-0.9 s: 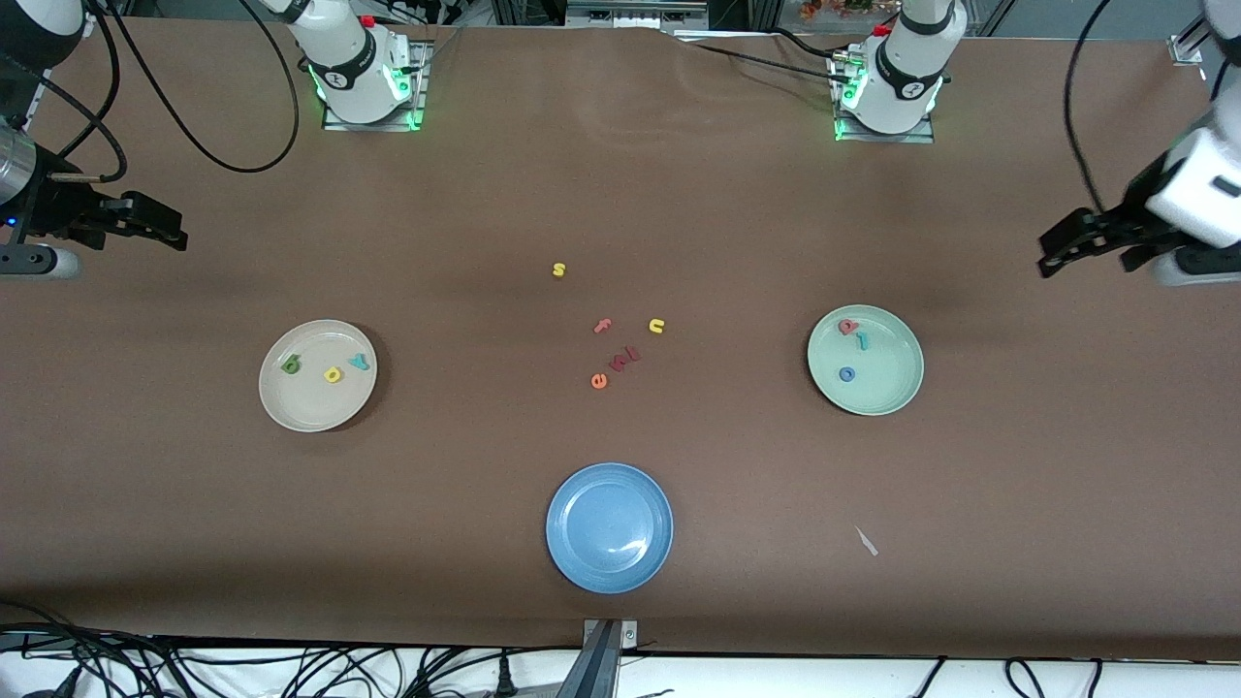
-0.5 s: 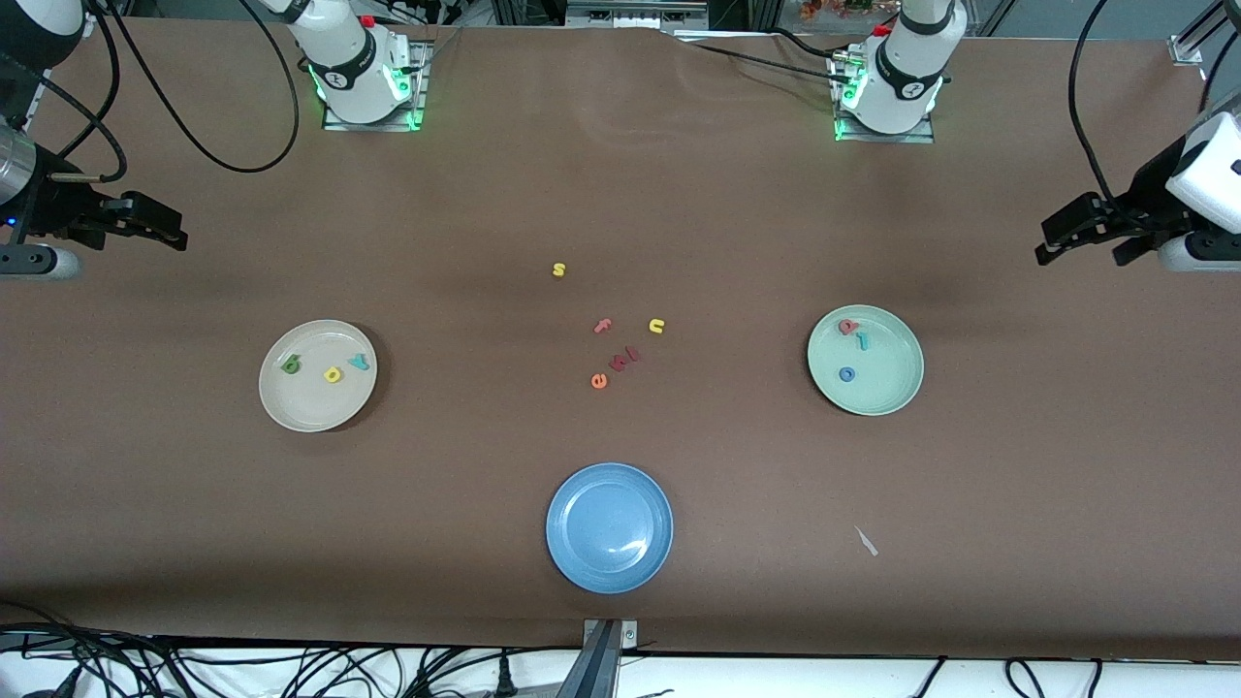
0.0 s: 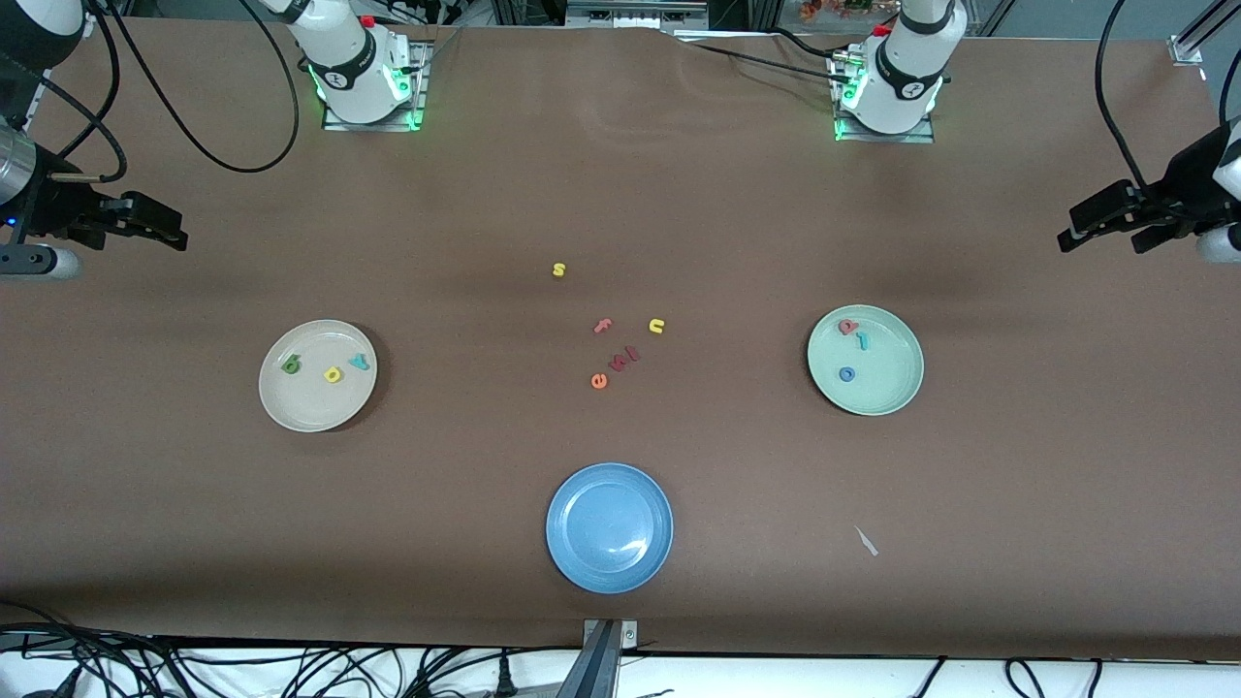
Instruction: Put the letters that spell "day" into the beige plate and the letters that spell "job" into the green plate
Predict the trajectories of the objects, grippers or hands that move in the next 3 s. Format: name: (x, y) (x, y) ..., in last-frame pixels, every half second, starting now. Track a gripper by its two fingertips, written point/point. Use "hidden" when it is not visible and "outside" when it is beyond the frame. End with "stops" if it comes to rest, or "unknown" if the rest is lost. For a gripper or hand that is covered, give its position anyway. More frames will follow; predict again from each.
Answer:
robot's left gripper: (1061, 245)/(1131, 245) (1087, 233)/(1163, 234) (1081, 236)/(1158, 240) (1087, 236)/(1164, 241) (1090, 236)/(1167, 241) (1084, 236)/(1161, 241) (1066, 235)/(1147, 243)

